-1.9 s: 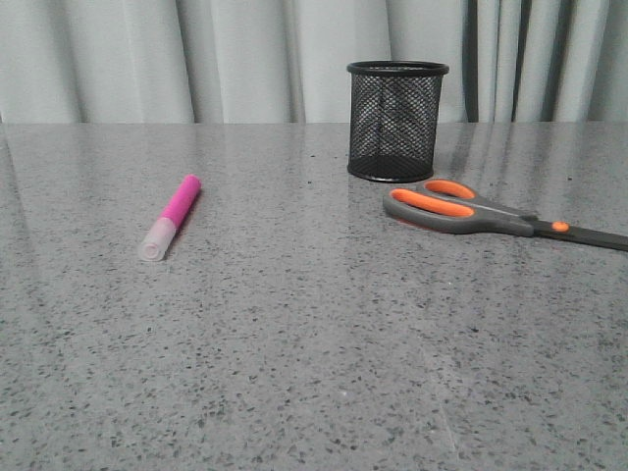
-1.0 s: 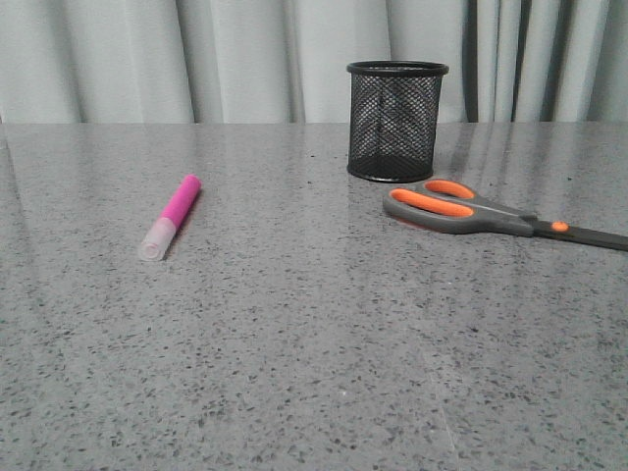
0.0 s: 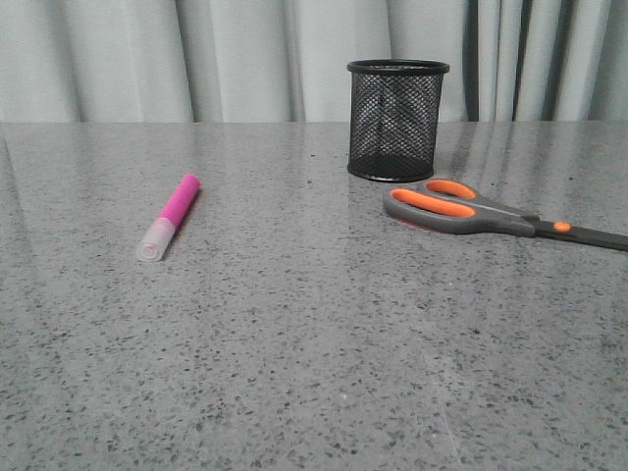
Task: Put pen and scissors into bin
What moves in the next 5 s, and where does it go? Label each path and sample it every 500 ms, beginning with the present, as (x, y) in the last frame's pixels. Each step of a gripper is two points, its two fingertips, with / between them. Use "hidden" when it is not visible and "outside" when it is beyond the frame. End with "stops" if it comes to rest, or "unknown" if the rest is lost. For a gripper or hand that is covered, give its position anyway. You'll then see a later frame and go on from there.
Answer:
pink pen: (171, 217) (171, 217) (171, 217) (171, 217) (171, 217) (171, 217) (171, 217) (164, 214) (249, 5) (396, 0) (417, 41)
robot's left gripper: outside outside outside outside (138, 128)/(171, 129) (177, 177)/(208, 184) (178, 207)/(209, 215) (191, 210)/(199, 212) outside outside (455, 14)/(465, 14)

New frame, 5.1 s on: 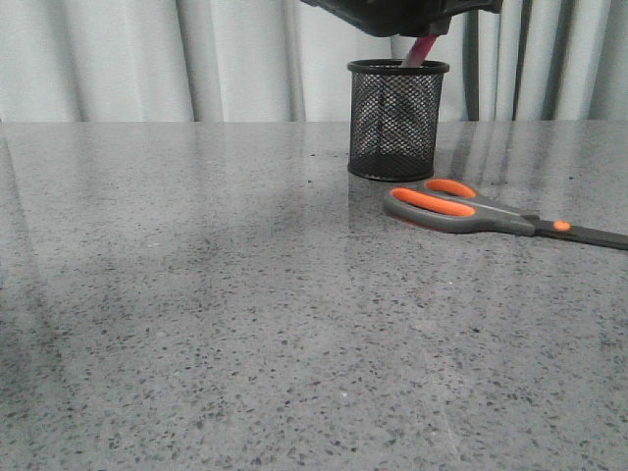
pink pen: (421, 49) (379, 100) (403, 104) stops
robot's left gripper: (455, 17)/(466, 17) outside outside outside stops
robot's right gripper: outside outside outside (609, 149)/outside (520, 187)/(549, 167) (501, 227)/(515, 200) (492, 238)/(505, 211) (500, 235)/(505, 224) (473, 71)/(484, 65) outside outside

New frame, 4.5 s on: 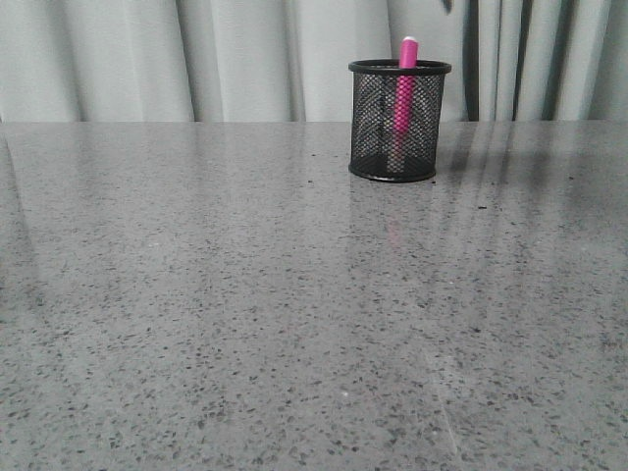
grey and orange scissors: hidden hidden (408, 59) (411, 66) (404, 73) (399, 75) stops
robot's right gripper: outside outside (372, 25)/(394, 23) (377, 44)/(402, 40) outside outside outside stops

